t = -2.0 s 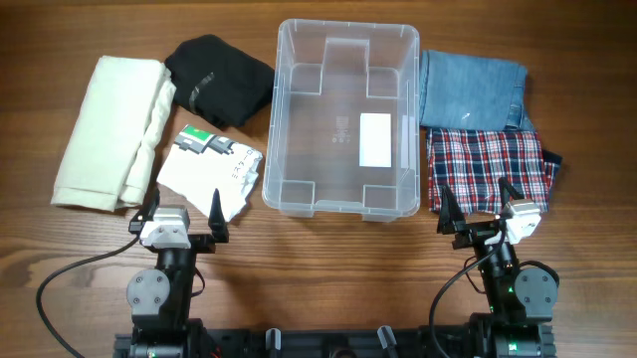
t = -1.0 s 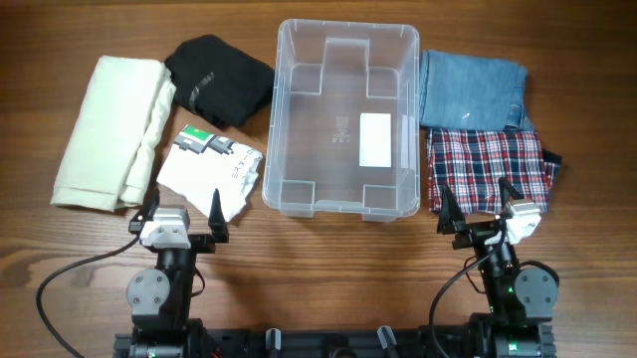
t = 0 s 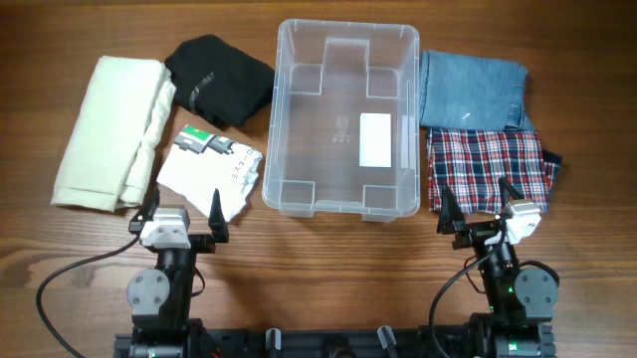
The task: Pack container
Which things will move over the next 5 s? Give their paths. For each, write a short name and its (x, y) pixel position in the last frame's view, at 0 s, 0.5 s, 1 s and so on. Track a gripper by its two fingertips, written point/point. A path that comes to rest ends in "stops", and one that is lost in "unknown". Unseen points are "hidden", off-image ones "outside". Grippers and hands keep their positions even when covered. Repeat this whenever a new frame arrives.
robot's right gripper: (448, 185)/(499, 179) (448, 185)/(499, 179) (448, 185)/(499, 179) (450, 184)/(497, 181) (472, 178)/(521, 185) (477, 172)/(532, 174) (498, 102)/(553, 118) (522, 89)/(565, 107) (504, 102)/(542, 121) (499, 114)/(522, 128) (504, 117)/(512, 121)

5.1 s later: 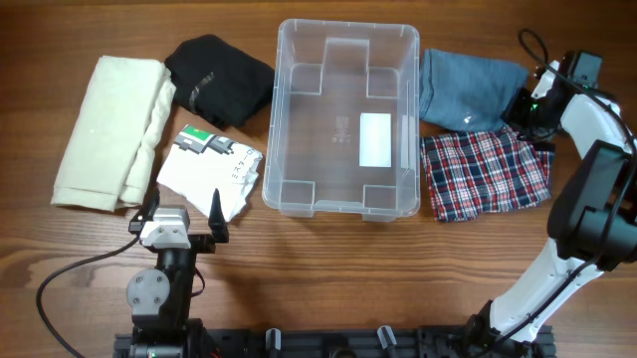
folded blue jeans: (474, 92) (473, 91) (473, 92) (473, 92) (473, 92) (473, 92) (492, 78) (496, 44) (399, 34) (354, 52) (335, 70)
folded plaid shirt: (487, 173) (486, 173) (479, 186) stops
robot's right gripper: (508, 118)/(509, 118) (504, 109)/(544, 131) (495, 155)/(532, 183) (505, 107)/(543, 129) (496, 107)/(532, 128) (501, 112)/(506, 115) (519, 87)/(522, 89) (553, 40)/(558, 42) (435, 30)/(440, 29) (370, 47)/(374, 48) (360, 62)/(366, 63)

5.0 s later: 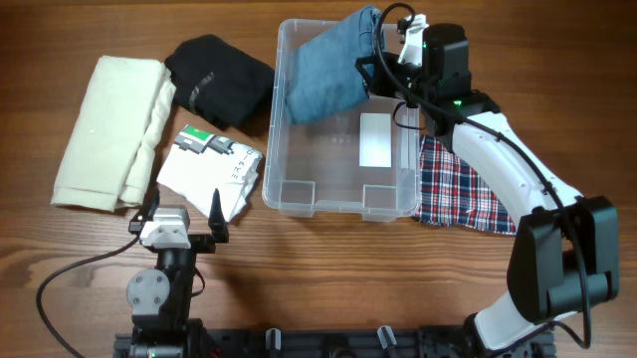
folded blue jeans: (335, 70) (337, 83) (342, 96) (343, 102) stops
folded plaid shirt: (479, 186) (479, 186) (479, 186) (479, 186) (479, 186) (479, 186) (479, 186) (477, 185) (482, 177) (502, 140) (453, 118)
robot's right gripper: (360, 62)/(366, 63) (350, 65)/(380, 68) (363, 60)/(401, 55) (415, 96)/(462, 102) (491, 132)/(540, 158) (524, 180)/(562, 217) (511, 178)/(548, 209) (502, 186)/(530, 210) (505, 187)/(508, 190) (555, 121)/(559, 124) (502, 110)/(505, 111)

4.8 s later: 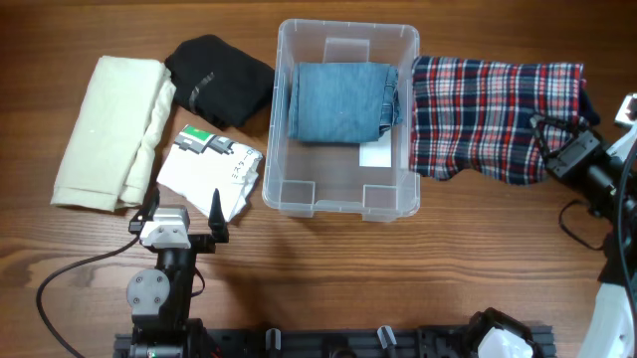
folded plaid shirt: (498, 118) (386, 116) (330, 130) (329, 141) (339, 150) (343, 151) (344, 153) (344, 155) (341, 160) (338, 164) (338, 164)
robot's right gripper: (535, 118)/(538, 121) (421, 104)/(425, 106) (357, 113)/(361, 116) (354, 121)/(358, 124) (342, 120)/(368, 131) (367, 125)/(403, 122) (373, 105)/(385, 101) (371, 100)/(372, 100) (379, 111)/(380, 111) (376, 137)/(376, 137) (394, 114)/(395, 114)

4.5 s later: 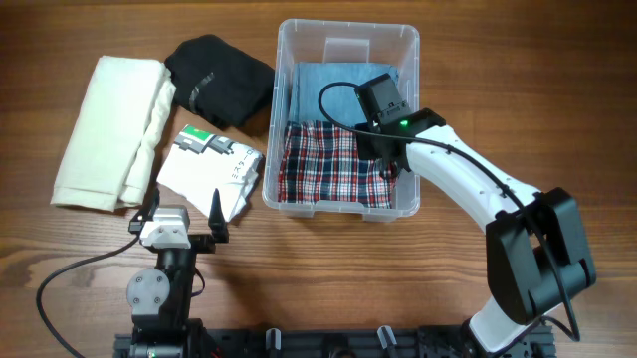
robot's right gripper: (376, 137)/(376, 137) (394, 114)/(395, 114) (382, 152)/(383, 152) (382, 166)/(382, 166) (361, 115)/(361, 115) (293, 139)/(293, 139) (286, 146)/(286, 146) (329, 119)/(329, 119) (343, 144)/(344, 144) (437, 137)/(437, 137) (420, 162)/(439, 164)

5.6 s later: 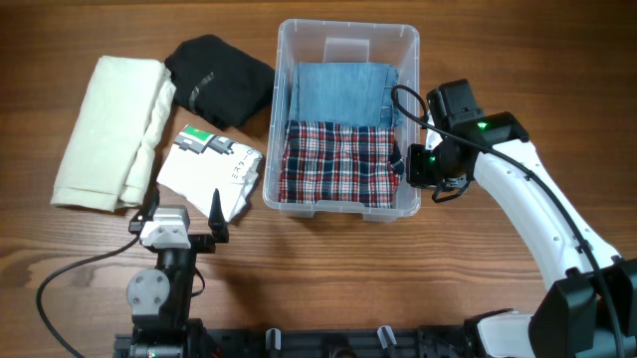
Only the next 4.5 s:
robot's right gripper: (412, 177)/(422, 179) (400, 169)/(414, 170) (458, 139)/(477, 144) (425, 159)/(444, 162) (411, 162)/(430, 165) (416, 157)/(435, 160) (394, 158)/(414, 162) (400, 178)/(420, 182) (413, 171)/(435, 174) (410, 138)/(439, 139)

